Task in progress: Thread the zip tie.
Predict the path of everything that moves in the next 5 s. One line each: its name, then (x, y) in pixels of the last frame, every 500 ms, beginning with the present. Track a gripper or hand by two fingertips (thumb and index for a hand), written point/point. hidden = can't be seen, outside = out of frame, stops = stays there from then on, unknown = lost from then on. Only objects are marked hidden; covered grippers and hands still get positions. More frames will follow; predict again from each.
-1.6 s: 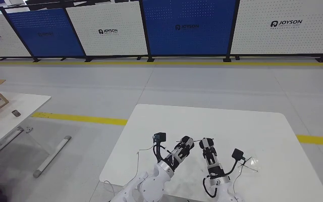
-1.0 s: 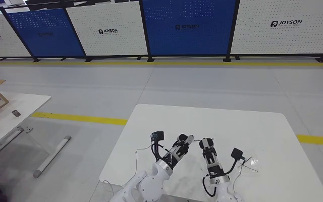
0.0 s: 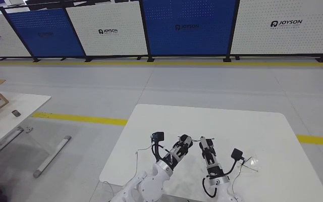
black zip tie: (196, 140) (193, 137) (190, 134) (189, 133) (190, 134) (192, 136) (194, 137) (195, 138) stops
hand on the left: (190, 137)/(190, 140) (187, 135)/(187, 137) (184, 132)/(185, 134) (183, 131)/(184, 134) (184, 132)/(185, 135) (186, 134)/(187, 136) (187, 135)/(188, 137) (189, 136)/(190, 139) (191, 138)/(191, 141) stops
hand on the right: (202, 137)/(205, 141) (200, 140)/(208, 143) (198, 144)/(210, 145) (194, 146)/(213, 144) (191, 146)/(215, 143) (189, 146)/(213, 143) (190, 145)/(210, 142) (192, 144)/(204, 141) (194, 144)/(201, 140) (196, 142)/(199, 140) (195, 141)/(198, 141)
robot's left gripper: (190, 136)/(191, 136) (190, 136)/(190, 136) (183, 130)/(183, 130) (184, 130)/(184, 130) (185, 132)/(185, 132) (187, 133)/(187, 133) (188, 133)/(188, 133) (190, 135)/(190, 135) stops
robot's right gripper: (201, 137)/(204, 139) (200, 142)/(204, 147) (195, 144)/(209, 143) (197, 145)/(214, 142) (190, 146)/(214, 141) (189, 145)/(213, 143) (187, 145)/(209, 142) (189, 143)/(200, 140) (190, 142)/(200, 139) (192, 141)/(198, 139) (194, 140)/(194, 140)

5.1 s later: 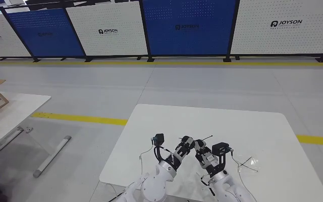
black zip tie: (196, 140) (197, 141) (197, 140) (197, 140) (195, 140) (195, 140) (195, 140) (195, 140) (194, 141) (191, 139) (188, 136)
hand on the left: (191, 138)/(192, 141) (192, 138)/(192, 141) (192, 137)/(192, 140) (192, 138)/(193, 141) (192, 139)/(193, 141) (192, 139)/(193, 141) (193, 138)/(193, 141) (193, 138)/(193, 141) (194, 138)/(194, 141) (191, 136)/(191, 139) (187, 133)/(188, 136)
hand on the right: (195, 141)/(198, 141) (195, 143)/(197, 142) (195, 145)/(200, 142) (196, 143)/(202, 141) (197, 142)/(201, 141) (198, 142)/(200, 141) (197, 142)/(200, 142) (197, 142)/(200, 142) (197, 142)/(200, 142) (202, 143)/(208, 143) (210, 144)/(223, 145)
robot's left gripper: (192, 137)/(192, 137) (193, 137)/(193, 137) (192, 137)/(192, 137) (193, 137)/(193, 137) (193, 138)/(193, 137) (193, 138)/(193, 138) (193, 137)/(193, 137) (194, 136)/(194, 136) (194, 136)/(195, 136) (195, 137)/(195, 137) (188, 132)/(188, 132)
robot's right gripper: (194, 141)/(194, 140) (193, 141)/(193, 141) (193, 142)/(196, 141) (193, 142)/(201, 140) (195, 141)/(200, 140) (198, 141)/(198, 141) (196, 141)/(196, 141) (195, 141)/(196, 141) (196, 141)/(196, 141) (196, 141)/(196, 141) (204, 144)/(218, 141)

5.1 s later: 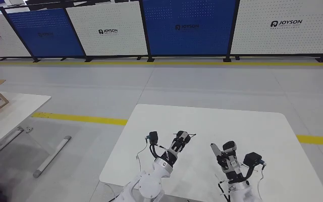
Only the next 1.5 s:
hand on the right: (212, 144)/(226, 145) (237, 148)/(246, 151) (237, 148)/(246, 151) (281, 146)/(276, 156)
robot's right gripper: (211, 144)/(227, 142) (236, 149)/(250, 148) (236, 149)/(250, 148) (281, 146)/(281, 153)

